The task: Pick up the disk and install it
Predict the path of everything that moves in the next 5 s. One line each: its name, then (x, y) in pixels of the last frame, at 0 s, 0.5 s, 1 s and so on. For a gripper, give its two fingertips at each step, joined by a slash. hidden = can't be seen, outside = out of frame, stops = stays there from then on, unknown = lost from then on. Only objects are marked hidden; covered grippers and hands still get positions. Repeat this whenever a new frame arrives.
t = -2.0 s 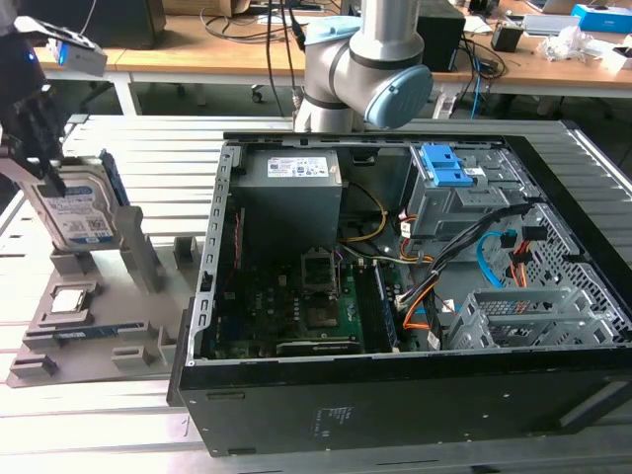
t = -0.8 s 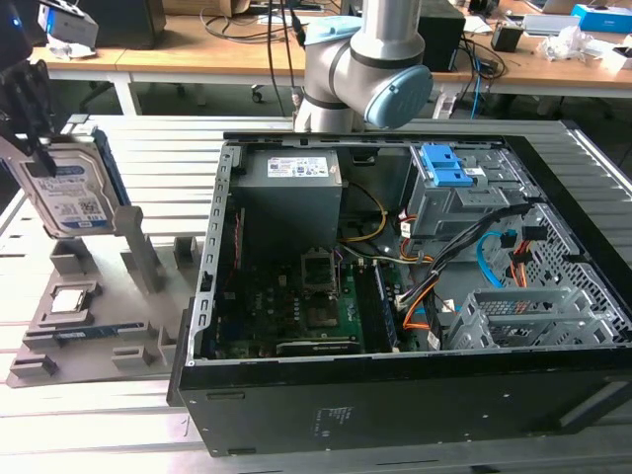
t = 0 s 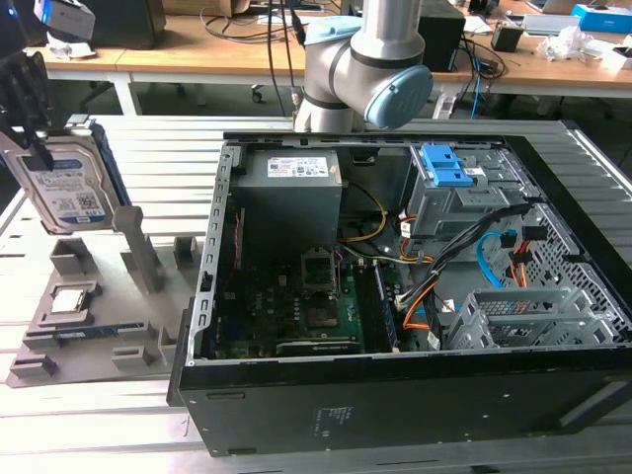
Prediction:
hard disk in blue caddy: (67, 179) (64, 171) (61, 162) (57, 154) (54, 146) (49, 136) (44, 125) (40, 115) (35, 102) (30, 90) (25, 80)
gripper: (56, 180)/(50, 196) (54, 176)/(48, 192) (50, 169)/(44, 185) (45, 161)/(39, 176) (37, 147)/(31, 163) (33, 139)/(26, 154) (26, 127)/(19, 142) (20, 115)/(12, 130) (14, 105)/(6, 120) (7, 92)/outside (1, 81)/outside

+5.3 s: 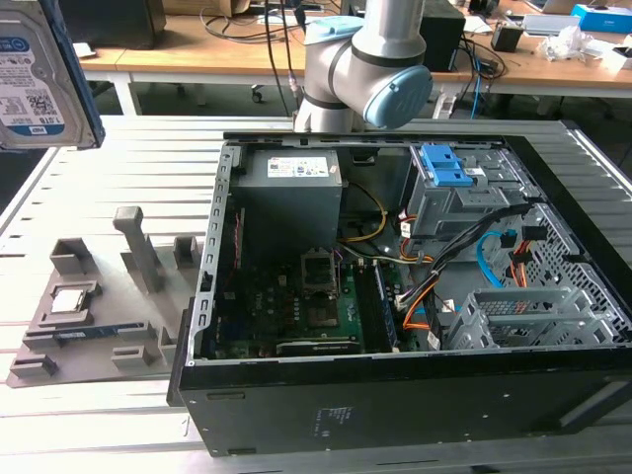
hard disk in blue caddy: (23, 74) (20, 66) (17, 58) (14, 51) (11, 44) (8, 35) (6, 25) (5, 15) (3, 7) stops

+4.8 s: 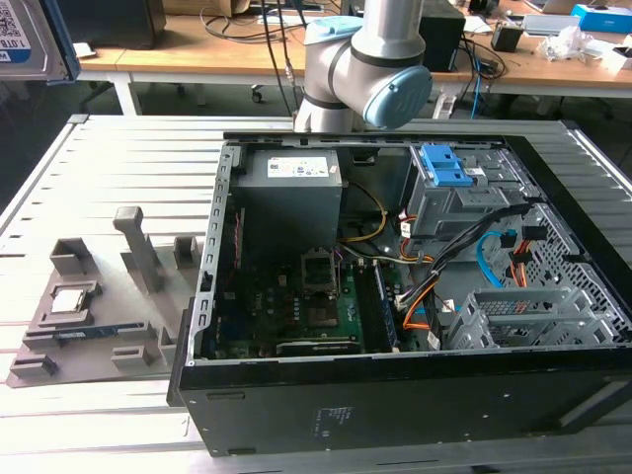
hard disk in blue caddy: (3, 3) (4, 3) (8, 3) (20, 3) (48, 3) (78, 3) (108, 3) (128, 3) (148, 3) (175, 3) (202, 3)

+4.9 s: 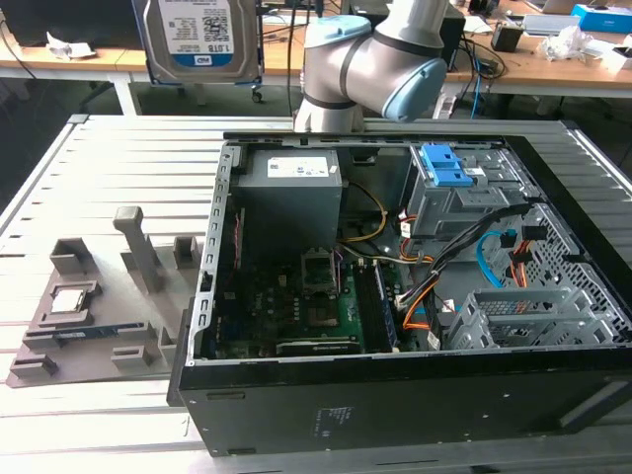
hard disk in blue caddy: (197, 3) (219, 3) (240, 4) (259, 5) (274, 9) (288, 13) (303, 17) (320, 25) (337, 34) (354, 44) (356, 49)
gripper: outside outside outside outside outside outside outside outside/(300, 3) (311, 3)/(316, 14) (330, 15)/(336, 26) (336, 17)/(342, 28)

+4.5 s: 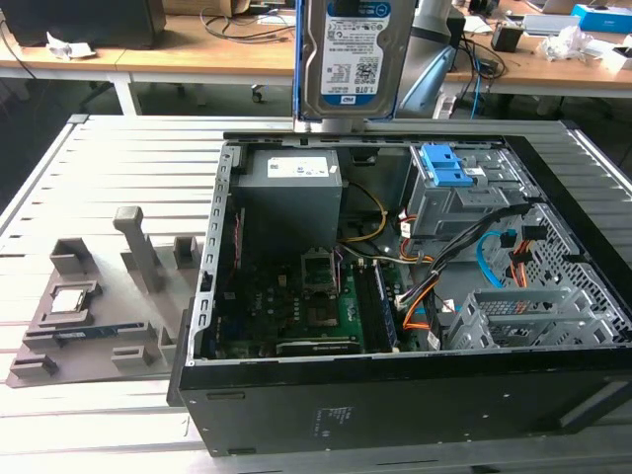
hard disk in blue caddy: (354, 44) (356, 49) (358, 53) (360, 58) (362, 62) (364, 70) (365, 78) (367, 85) (367, 90) (368, 95) (369, 100)
gripper: (330, 15)/(336, 26) (336, 17)/(342, 28) (335, 15)/(342, 27) (336, 16)/(342, 28) (340, 29)/(347, 43) (343, 43)/(350, 57) (343, 50)/(350, 65) (344, 54)/(351, 69) (345, 59)/(352, 74) (346, 63)/(353, 79) (346, 67)/(354, 83)

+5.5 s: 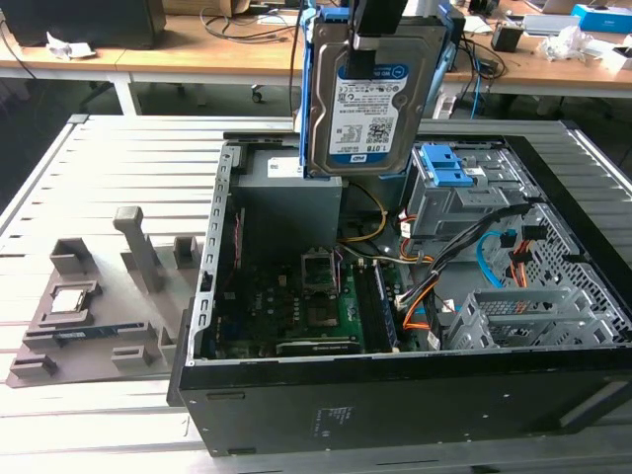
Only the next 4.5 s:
hard disk in blue caddy: (370, 106) (371, 111) (373, 116) (374, 126) (376, 135) (378, 144) (379, 152) (380, 158) (381, 164) (382, 170)
gripper: (347, 74)/(355, 90) (348, 79)/(356, 96) (349, 84)/(357, 101) (351, 90)/(358, 108) (353, 101)/(361, 120) (356, 113)/(364, 132) (357, 120)/(366, 140) (358, 124)/(367, 145) (360, 131)/(369, 152) (361, 135)/(370, 157)

